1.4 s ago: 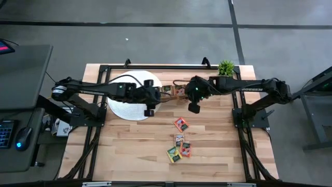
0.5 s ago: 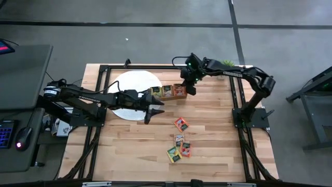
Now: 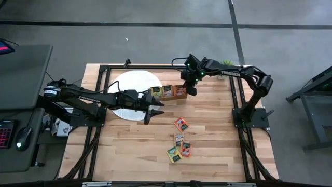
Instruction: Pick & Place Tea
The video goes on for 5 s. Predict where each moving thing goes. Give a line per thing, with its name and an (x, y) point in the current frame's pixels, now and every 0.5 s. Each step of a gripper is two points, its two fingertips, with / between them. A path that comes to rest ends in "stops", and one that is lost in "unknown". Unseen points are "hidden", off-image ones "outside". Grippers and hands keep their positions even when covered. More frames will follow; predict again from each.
robot's left gripper: (165, 106)/(165, 112) (165, 106)/(165, 112) (164, 107)/(164, 113) (165, 113)/(165, 119) (167, 119)/(167, 119) (176, 124)/(176, 124) (178, 119)/(178, 119) (178, 121)/(178, 121) (177, 122)/(177, 122) (176, 126)/(176, 126) (177, 126)/(177, 126)
robot's right gripper: (182, 87)/(182, 87) (182, 87)/(182, 87) (183, 87)/(183, 84) (186, 97)/(187, 94) (187, 118)/(188, 115) (188, 124)/(191, 123) (189, 132)/(192, 132) (190, 133)/(193, 133) (189, 134)/(192, 134) (188, 130)/(191, 131) (187, 127)/(190, 127)

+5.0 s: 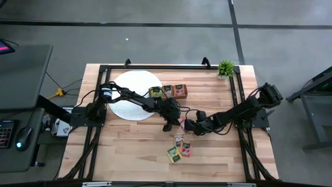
red tea bag: (184, 125) (184, 125) (184, 125) (184, 125) hidden hidden hidden (177, 87) stops
robot's left gripper: (177, 126)/(177, 126) (177, 126)/(177, 126) (177, 126)/(177, 126) (178, 127)/(178, 127) (179, 114)/(179, 114) (177, 103)/(177, 103) (167, 95)/(167, 95) (148, 89)/(148, 89) (132, 86)/(132, 87) (125, 87)/(125, 87) (122, 87)/(122, 87)
robot's right gripper: (187, 127)/(190, 127) (186, 128)/(189, 129) (188, 129)/(190, 129) (188, 129)/(189, 129) (190, 130)/(190, 130) (192, 103)/(192, 103) (191, 80)/(191, 80) (184, 82)/(184, 82) (186, 88)/(186, 88) (186, 88)/(186, 88) (186, 85)/(186, 85)

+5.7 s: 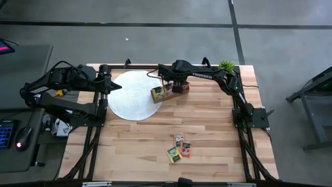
robot's left gripper: (121, 87)/(121, 87) (121, 87)/(121, 87) (121, 87)/(121, 87) (121, 88)/(121, 88) (120, 88)/(120, 88) (120, 88)/(120, 88) (119, 89)/(119, 89) (119, 89)/(119, 89) (119, 89)/(119, 89) (119, 89)/(119, 89) (136, 105)/(136, 105)
robot's right gripper: (180, 79)/(181, 75) (172, 81)/(172, 80) (175, 89)/(175, 89) (172, 83)/(172, 83) (175, 83)/(175, 83) (175, 81)/(175, 81) (177, 84)/(177, 84) (177, 86)/(177, 86) (173, 81)/(173, 81) (174, 91)/(174, 91) (187, 109)/(187, 109)

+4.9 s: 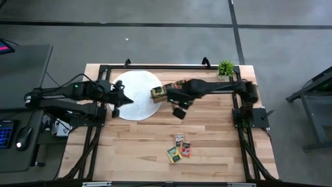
red tea bag: (185, 150) (185, 150) (185, 150) (185, 150) (185, 150) (184, 150) (184, 153) (181, 157) (180, 154) stops
robot's left gripper: (132, 101)/(132, 101) (148, 115)/(148, 115) (160, 126)/(160, 126) (160, 127)/(160, 127) (160, 126)/(160, 126) (160, 127)/(160, 127) (159, 130)/(159, 130) (159, 130)/(159, 130) (159, 129)/(159, 129) (159, 128)/(159, 128) (162, 133)/(162, 133)
robot's right gripper: (184, 103)/(184, 103) (194, 126)/(194, 126) (195, 143)/(195, 139) (191, 149)/(191, 143) (191, 150)/(190, 144) (188, 151)/(188, 146) (189, 152)/(189, 149) (188, 155)/(188, 155) (186, 151)/(186, 151) (187, 142)/(187, 142) (187, 139)/(187, 139)

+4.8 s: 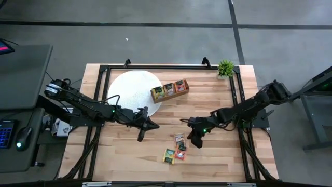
robot's left gripper: (160, 127)/(160, 127) (171, 146)/(171, 146) (181, 157)/(181, 157) (178, 156)/(178, 156) (176, 155)/(176, 155) (177, 156)/(177, 156) (178, 157)/(178, 157) (178, 157)/(178, 157) (173, 153)/(173, 153) (159, 129)/(159, 129) (152, 127)/(152, 127)
robot's right gripper: (187, 139)/(187, 139) (189, 137)/(189, 137) (191, 137)/(191, 137) (192, 141)/(192, 141) (186, 148)/(187, 145) (185, 151)/(187, 147) (184, 153)/(186, 150) (187, 151)/(187, 151) (187, 150)/(187, 150) (195, 130)/(195, 130) (188, 96)/(188, 96)

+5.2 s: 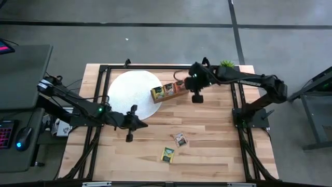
robot's left gripper: (148, 126)/(148, 126) (147, 124)/(147, 124) (148, 120)/(148, 120) (148, 119)/(148, 119) (148, 120)/(148, 120) (148, 121)/(148, 121) (152, 123)/(152, 123) (161, 131)/(161, 131) (172, 135)/(172, 135) (176, 135)/(176, 135) (177, 135)/(177, 135)
robot's right gripper: (186, 90)/(186, 90) (185, 83)/(185, 83) (185, 83)/(185, 83) (185, 84)/(185, 83) (186, 85)/(185, 81) (183, 80)/(182, 76) (182, 97)/(183, 93) (181, 121)/(182, 119) (187, 135)/(187, 135) (184, 140)/(184, 140) (183, 145)/(183, 145)

